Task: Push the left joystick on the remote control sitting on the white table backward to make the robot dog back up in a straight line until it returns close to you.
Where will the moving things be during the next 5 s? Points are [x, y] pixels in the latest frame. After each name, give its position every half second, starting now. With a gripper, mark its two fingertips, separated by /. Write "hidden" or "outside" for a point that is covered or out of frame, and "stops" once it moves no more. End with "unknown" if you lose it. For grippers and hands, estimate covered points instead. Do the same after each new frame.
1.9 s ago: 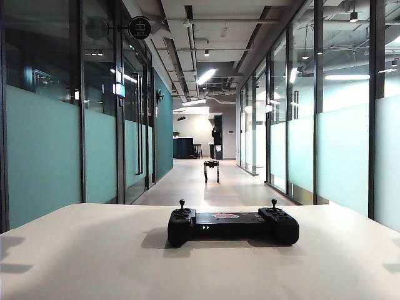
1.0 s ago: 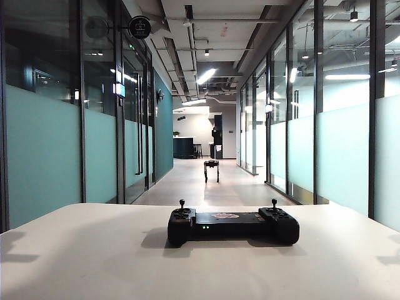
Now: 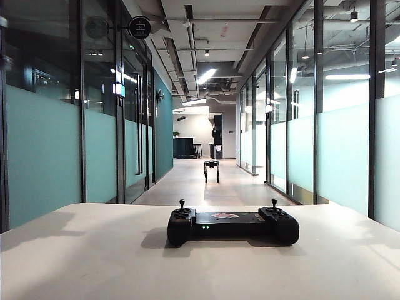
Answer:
black remote control: [233, 226] [233, 226] [233, 226] [233, 226] [233, 226] [233, 226] [233, 226] [233, 226] [233, 226] [224, 225] [221, 227]
robot's left gripper: [10, 65]/[10, 65] [47, 77]/[47, 77] [103, 99]/[103, 99] [118, 128]/[118, 128] [132, 155]/[132, 155] [138, 157]/[138, 157] stops
robot's right gripper: outside [392, 64]/[393, 64] [365, 105]/[366, 105] [338, 143]/[338, 143] [329, 174]/[329, 174] [288, 199]/[325, 198] [272, 211]/[307, 212] [262, 229]/[296, 229] [257, 233]/[289, 234] [256, 230]/[281, 230] [260, 229]/[280, 229]

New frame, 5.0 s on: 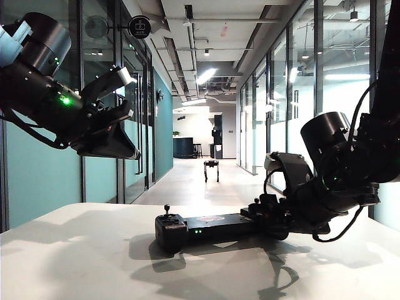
black remote control: [221, 227] [220, 224] [216, 225] [214, 226] [214, 227] [216, 227] [226, 223] [227, 222] [232, 221] stops
robot's left gripper: [138, 157]/[138, 157] [138, 157]/[138, 157] [139, 159]/[139, 159] [140, 158]/[140, 158] [140, 158]/[140, 158] [140, 158]/[140, 158] [140, 157]/[140, 157] [158, 165]/[158, 165] [177, 180]/[177, 180] [183, 189]/[183, 189] [176, 192]/[176, 192]
robot's right gripper: [260, 229]/[280, 229] [258, 225]/[279, 224] [247, 227]/[274, 227] [247, 231]/[277, 229] [247, 228]/[275, 229] [253, 228]/[272, 228] [270, 222]/[290, 222] [265, 222]/[285, 222] [269, 220]/[290, 220] stops

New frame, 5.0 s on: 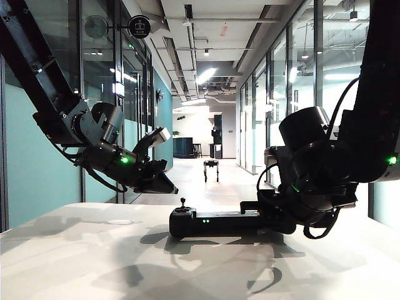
robot's left gripper: [176, 192]/[176, 192] [184, 196]/[184, 196] [189, 198]/[189, 198] [190, 202]/[190, 202] [191, 203]/[191, 203] stops

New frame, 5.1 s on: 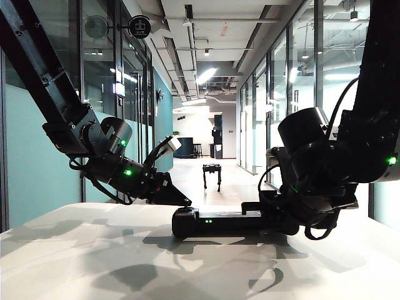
black robot dog: [212, 174] [213, 177] [214, 180] [215, 182] [217, 186] [220, 190] [224, 196] [228, 202] [234, 209] stops
robot's left gripper: [191, 205]/[191, 205] [191, 205]/[191, 205] [191, 205]/[191, 205] [191, 205]/[191, 205] [191, 205]/[191, 205] [191, 205]/[191, 205] [191, 205]/[191, 205] [191, 205]/[191, 205] [191, 205]/[191, 205] [171, 197]/[171, 197] [159, 156]/[159, 156]

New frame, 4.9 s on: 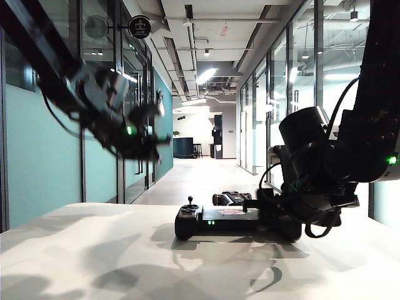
robot's left gripper: [160, 161]/[160, 161] [149, 128]/[149, 128] [137, 93]/[137, 93] [99, 56]/[99, 56] [44, 47]/[44, 47] outside outside stops
robot's right gripper: [270, 219]/[299, 219] [269, 206]/[299, 205] [303, 164]/[304, 163] [323, 111]/[323, 111] [336, 77]/[336, 77] [362, 74]/[362, 74] [397, 81]/[398, 81] outside outside outside outside

